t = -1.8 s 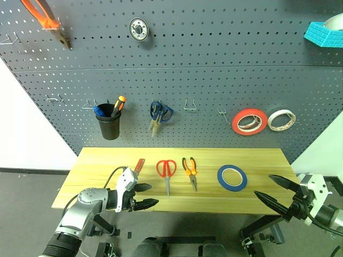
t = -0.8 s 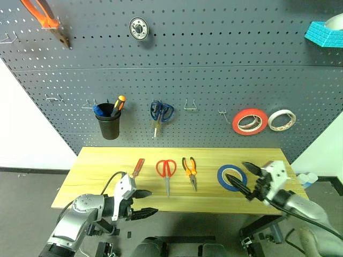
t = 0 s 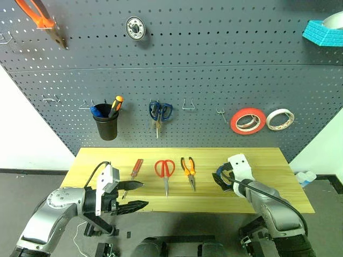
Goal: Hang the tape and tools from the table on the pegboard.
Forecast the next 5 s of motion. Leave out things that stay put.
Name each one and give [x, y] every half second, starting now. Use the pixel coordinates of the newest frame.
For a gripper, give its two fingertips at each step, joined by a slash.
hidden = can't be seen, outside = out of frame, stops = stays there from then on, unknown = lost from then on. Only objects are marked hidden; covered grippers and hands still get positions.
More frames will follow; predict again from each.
blue tape roll: [231, 177] [231, 177] [232, 175] [232, 172] [233, 170] [232, 170] [232, 170] [230, 170] [231, 170] [236, 169] [238, 167]
orange needle-nose pliers: [189, 172] [189, 172] [190, 170] [190, 167] [190, 165] [190, 164] [190, 164] [190, 164] [190, 164] [190, 165] [189, 167]
left gripper: [144, 184]/[149, 202] [143, 182]/[148, 200] [144, 183]/[150, 202] [145, 184]/[151, 204] [145, 184]/[152, 203] [147, 183]/[154, 203] [147, 183]/[154, 203] [147, 182]/[155, 202] [148, 178]/[156, 198] [151, 169]/[158, 188] [156, 160]/[162, 178]
right gripper: [212, 173]/[227, 165] [210, 181]/[225, 170] [208, 179]/[225, 170] [206, 177]/[226, 170] [206, 175]/[227, 170] [207, 174]/[227, 169] [209, 174]/[226, 169] [215, 173]/[224, 170] [219, 172]/[224, 170] [223, 172]/[228, 170] [226, 174]/[231, 170]

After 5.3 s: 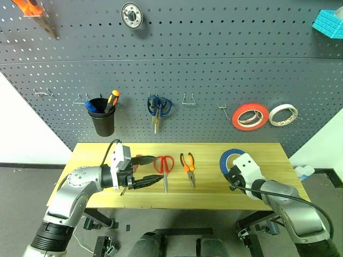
blue tape roll: [236, 163] [234, 157] [231, 131] [226, 123] [223, 121] [220, 120] [220, 119] [220, 119] [221, 119] [222, 120] [226, 120]
left gripper: [158, 158]/[164, 176] [159, 153]/[165, 170] [159, 154]/[164, 171] [157, 155]/[163, 172] [156, 156]/[162, 174] [154, 158]/[162, 176] [153, 158]/[161, 176] [153, 159]/[161, 177] [151, 162]/[159, 179] [142, 172]/[151, 188] [129, 184]/[139, 198]
right gripper: [224, 173]/[229, 169] [222, 169]/[228, 164] [216, 143]/[223, 138] [212, 134]/[219, 129] [210, 131]/[216, 127] [207, 128]/[213, 125] [203, 131]/[214, 125] [198, 137]/[214, 127] [187, 154]/[202, 140] [179, 163]/[194, 150] [185, 159]/[201, 152]

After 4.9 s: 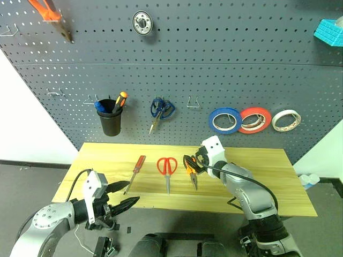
blue tape roll: [225, 120] [227, 118] [230, 112] [229, 108] [227, 105] [231, 101] [232, 97] [234, 95] [234, 95] [229, 94] [227, 93]
orange needle-nose pliers: [191, 171] [192, 169] [191, 165] hidden hidden hidden hidden hidden [190, 151] [187, 151] [187, 151]
left gripper: [130, 183]/[140, 197] [125, 188]/[136, 202] [120, 178]/[132, 191] [120, 179]/[132, 192] [121, 181]/[133, 194] [123, 186]/[136, 201] [124, 192]/[137, 207] [125, 194]/[139, 209] [126, 193]/[140, 209] [128, 196]/[142, 210] [129, 196]/[144, 210]
right gripper: [184, 157]/[200, 150] [186, 168]/[205, 161] [181, 167]/[202, 161] [179, 164]/[200, 159] [177, 163]/[199, 158] [177, 163]/[198, 158] [178, 161]/[199, 156] [179, 157]/[199, 153] [182, 153]/[199, 150] [180, 147]/[196, 144] [181, 146]/[196, 144]

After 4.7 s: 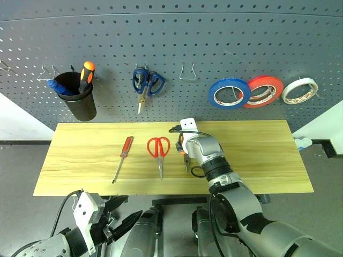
blue tape roll: [229, 94] [226, 93] [223, 93] [222, 92] [219, 91] stops
left gripper: [128, 197]/[143, 210] [130, 195]/[145, 209] [132, 194]/[146, 209] [134, 195]/[149, 209] [136, 194]/[151, 209] [137, 193]/[152, 208] stops
right gripper: [180, 146]/[195, 143] [182, 147]/[196, 144] [183, 146]/[198, 144] [185, 142]/[200, 140] [188, 137]/[202, 136] [183, 143]/[198, 140] [177, 158]/[192, 150] [187, 159]/[201, 151] [188, 159]/[202, 151] [187, 158]/[201, 150] [185, 155]/[200, 148]

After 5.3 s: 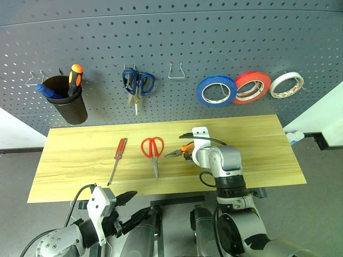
left gripper: [137, 192]/[151, 207] [137, 191]/[151, 206] [137, 193]/[151, 208] [138, 195]/[151, 211] [138, 196]/[151, 212] [138, 198]/[152, 214] [138, 199]/[152, 215] [139, 199]/[153, 216] [141, 196]/[154, 213] [144, 194]/[158, 210] [147, 193]/[161, 209]
right gripper: [185, 155]/[200, 147] [188, 157]/[202, 149] [189, 156]/[203, 148] [191, 155]/[204, 147] [193, 153]/[206, 146] [196, 152]/[208, 145] [196, 149]/[208, 142] [192, 146]/[206, 140] [190, 146]/[204, 139] [186, 142]/[201, 137] [180, 137]/[196, 133]

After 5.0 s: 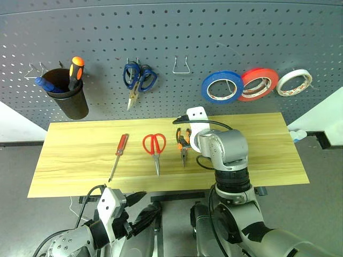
blue tape roll: [222, 87] [221, 86] [219, 86] [220, 86] [220, 85] [221, 83] [217, 91] [208, 107] [205, 109] [203, 112] [204, 119]
orange needle-nose pliers: [184, 146] [183, 146] [182, 146] [182, 146] [182, 145] [181, 144] [181, 150] [180, 160] [178, 161] [178, 164] [180, 169]
left gripper: [147, 193]/[161, 209] [146, 197]/[161, 214] [145, 202]/[160, 218] [146, 205]/[161, 222] [149, 206]/[165, 223] [150, 207]/[166, 224] stops
right gripper: [180, 137]/[196, 133] [180, 138]/[196, 134] [181, 140]/[197, 135] [176, 145]/[192, 140] [174, 141]/[189, 137] [171, 135]/[185, 132] [170, 135]/[184, 132] [170, 137]/[184, 133] [169, 137]/[183, 134] [185, 184]/[199, 179] [188, 189]/[202, 185]

